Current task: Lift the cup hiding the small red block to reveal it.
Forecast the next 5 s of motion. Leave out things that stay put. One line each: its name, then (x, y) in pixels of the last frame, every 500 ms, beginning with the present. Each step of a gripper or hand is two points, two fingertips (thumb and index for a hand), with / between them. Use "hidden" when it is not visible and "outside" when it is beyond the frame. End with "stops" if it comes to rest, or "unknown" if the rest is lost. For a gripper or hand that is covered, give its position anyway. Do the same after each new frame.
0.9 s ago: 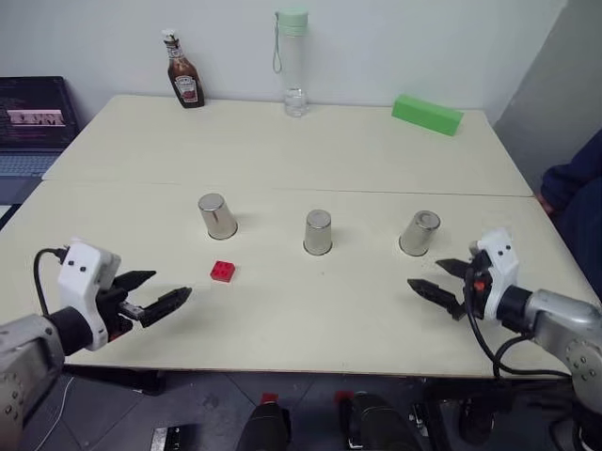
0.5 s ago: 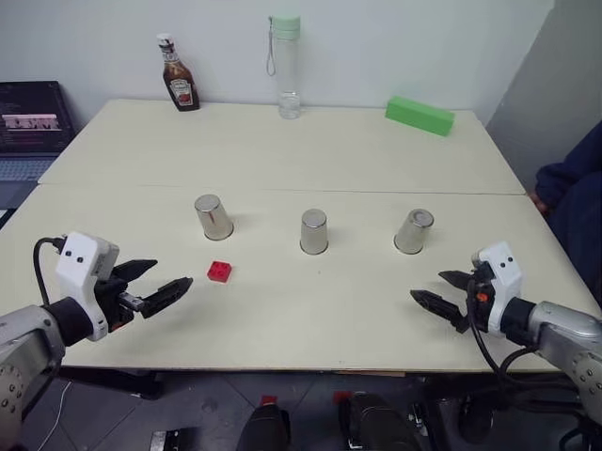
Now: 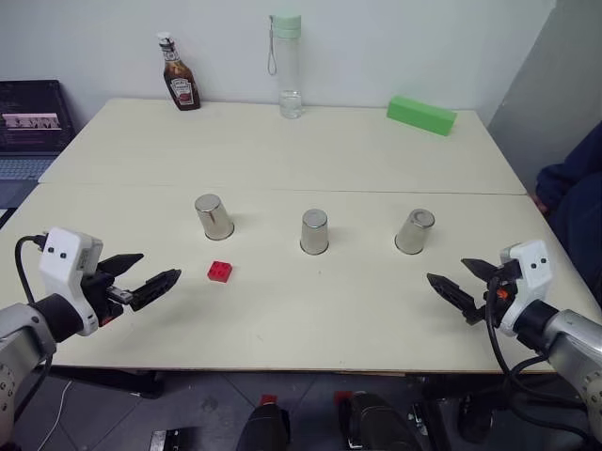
steel cup: (214, 217) (214, 217) (210, 218) (211, 241) (221, 227) (250, 227) (296, 233) (305, 234) stops
steel cup: (314, 232) (314, 232) (314, 232) (314, 232) (314, 232) (278, 230) (219, 227) (207, 226) stops
left gripper: (182, 271)/(144, 255) (182, 269)/(145, 253) (182, 270)/(146, 254) (184, 273)/(149, 256) (184, 269)/(149, 252) (184, 267)/(150, 250) (184, 266)/(150, 249) (184, 267)/(150, 249) (212, 268)/(182, 246) (231, 269)/(202, 243) (245, 274)/(218, 243)
right gripper: (426, 273)/(461, 260) (426, 273)/(460, 259) (425, 272)/(459, 258) (423, 272)/(457, 257) (423, 270)/(457, 256) (424, 270)/(457, 256) (424, 270)/(458, 256) (425, 271)/(458, 256) (353, 273)/(380, 250) (312, 259)/(336, 236) (300, 247)/(321, 229)
hand on the left: outside (450, 171)/(442, 166) (334, 197)/(317, 181) (225, 246)/(190, 233) (234, 234)/(202, 224) outside outside (347, 221)/(302, 203) outside outside outside
hand on the right: outside outside outside (552, 114)/(535, 129) (511, 111)/(502, 122) (325, 152)/(312, 158) (214, 202)/(201, 206) (396, 117)/(383, 126) outside outside outside

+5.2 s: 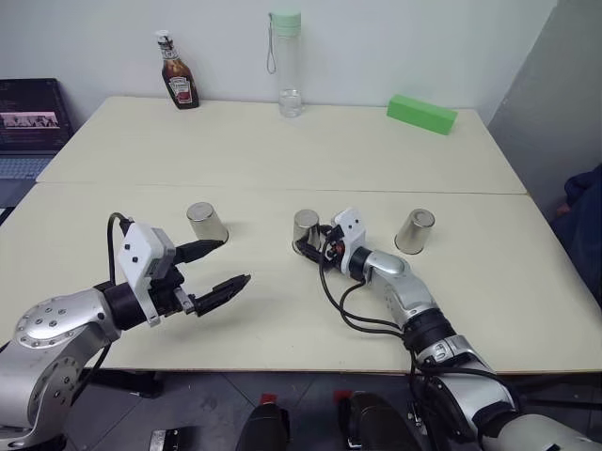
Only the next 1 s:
steel cup: (306, 232) (334, 230) (370, 233)
left gripper: (250, 276)/(224, 242) (258, 276)/(233, 243) (268, 278)/(245, 244)
right gripper: (295, 242)/(315, 225) (323, 238)/(344, 223) (357, 241)/(378, 225)

